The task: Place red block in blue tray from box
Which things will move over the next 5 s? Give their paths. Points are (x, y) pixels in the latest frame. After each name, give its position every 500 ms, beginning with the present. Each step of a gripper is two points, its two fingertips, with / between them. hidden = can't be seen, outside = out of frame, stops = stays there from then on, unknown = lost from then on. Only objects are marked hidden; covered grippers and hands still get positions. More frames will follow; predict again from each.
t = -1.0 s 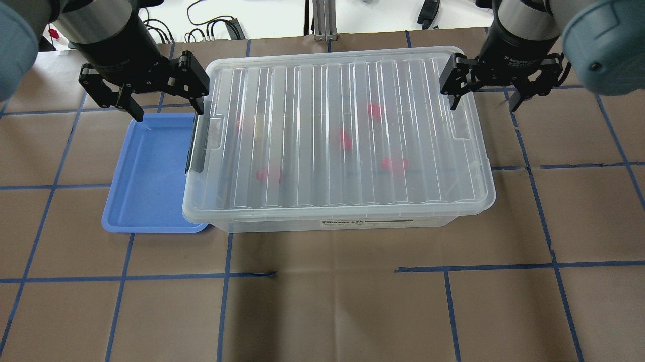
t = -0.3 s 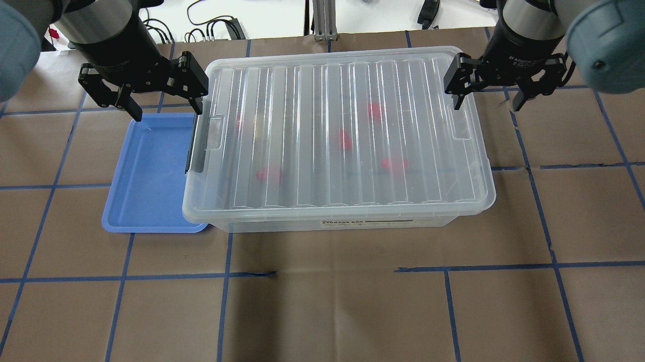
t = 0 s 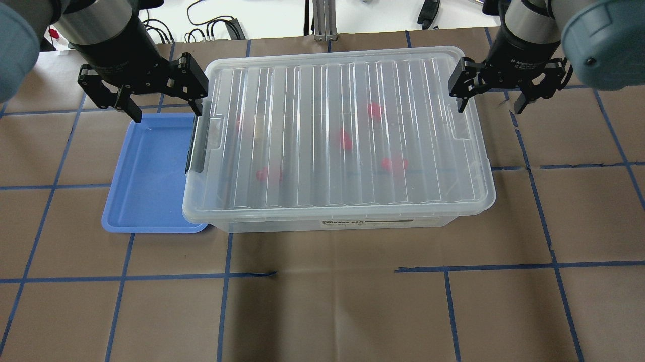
clear plastic box lid: (339, 129) (339, 129) (339, 129) (339, 129) (351, 129) (394, 127) (439, 126) (453, 126) stops
robot's left gripper: (143, 118)/(198, 112) (143, 118)/(198, 112) (142, 118)/(198, 112) (142, 118)/(197, 111) (142, 118)/(197, 111) (142, 118)/(197, 111) (142, 117)/(197, 112) (157, 112)/(203, 127) (203, 116)/(217, 152) (244, 132)/(246, 167) (264, 155)/(266, 187)
robot's right gripper: (462, 108)/(515, 109) (478, 123)/(525, 123) (475, 126)/(520, 127) (468, 130)/(512, 132) (483, 136)/(526, 134) (528, 136)/(572, 132) (580, 141)/(627, 136) (604, 137)/outside (566, 115)/(623, 116) (487, 89)/(544, 99) (457, 78)/(515, 86)

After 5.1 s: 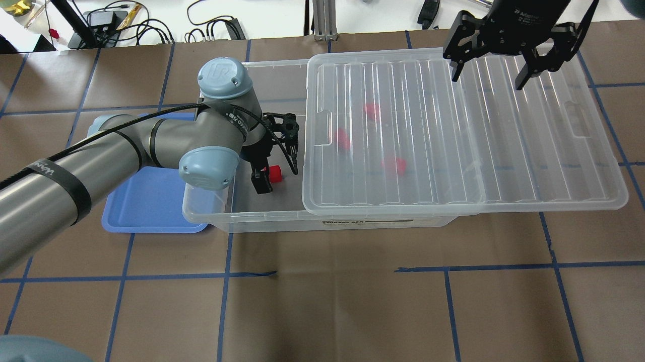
clear plastic box lid: (455, 126) (455, 126) (455, 126) (455, 126) (455, 126) (455, 126) (455, 126) (455, 126) (442, 125) (412, 126) (370, 126)
red block: (269, 174) (269, 176) (268, 175) (253, 154) (208, 118) (155, 129) (147, 151) (163, 172) (167, 178) stops
robot's left gripper: (266, 157)/(268, 189) (272, 166)/(273, 194) (271, 174)/(272, 186) (264, 151)/(265, 164) (214, 115)/(215, 129) (145, 122)/(144, 136) (154, 154)/(151, 166) (168, 170)/(166, 181) (168, 158)/(163, 184) (154, 136)/(152, 168) (136, 100)/(151, 134)
robot's right gripper: (456, 78)/(514, 86) (455, 81)/(514, 88) (456, 82)/(514, 89) (455, 83)/(513, 90) (464, 82)/(523, 86) (544, 80)/(605, 77) (632, 115)/outside (636, 144)/outside (600, 141)/(644, 141) (562, 141)/(605, 141) (515, 139)/(558, 139)

